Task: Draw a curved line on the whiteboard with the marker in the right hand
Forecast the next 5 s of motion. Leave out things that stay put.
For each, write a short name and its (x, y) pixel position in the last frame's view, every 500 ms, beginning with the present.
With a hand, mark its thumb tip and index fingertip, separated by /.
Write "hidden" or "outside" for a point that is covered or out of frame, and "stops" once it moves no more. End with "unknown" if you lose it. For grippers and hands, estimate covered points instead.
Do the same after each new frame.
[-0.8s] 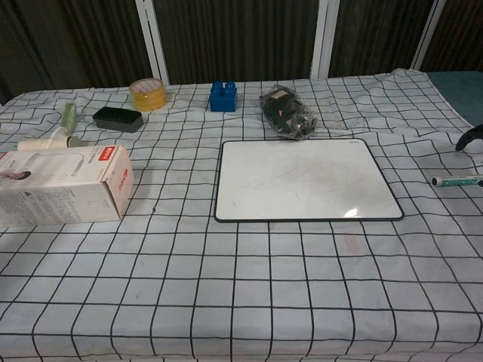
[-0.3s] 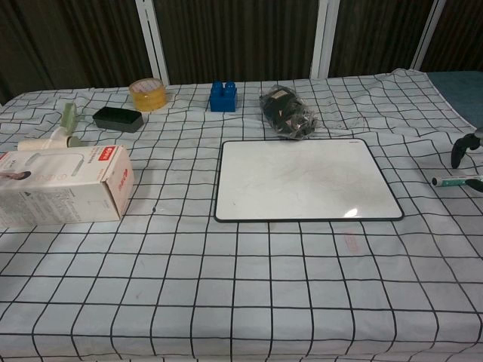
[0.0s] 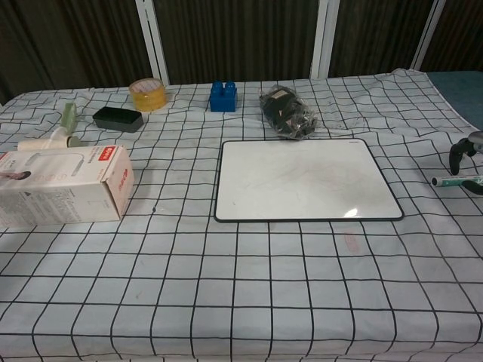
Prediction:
green and white marker: (468, 180) (469, 183) (467, 180) (463, 172) (443, 149) (379, 117) (311, 129) (304, 143) (321, 160) (339, 153) (334, 148)
right five-fingered robot hand: (463, 183)/(454, 173) (460, 188)/(456, 178) (457, 186)/(453, 176) (455, 178)/(451, 167) (438, 152)/(437, 140) (375, 115)/(378, 103) (307, 127)/(310, 115) (299, 140)/(302, 127) (313, 158)/(316, 146) (330, 151)/(332, 139) (326, 146)/(328, 134)

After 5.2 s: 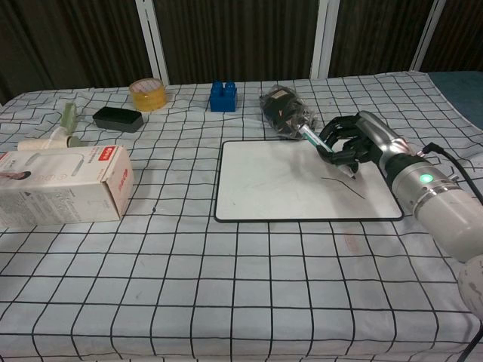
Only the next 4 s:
green and white marker: (328, 152) (320, 157) (320, 160) (325, 162) (342, 154) (375, 132) (440, 146) (471, 194) (469, 197)
right five-fingered robot hand: (319, 150)/(321, 138) (312, 156)/(314, 144) (311, 159)/(314, 147) (315, 159)/(318, 148) (332, 152)/(335, 139) (366, 132)/(367, 119) (432, 151)/(427, 137) (468, 197)/(455, 184) outside

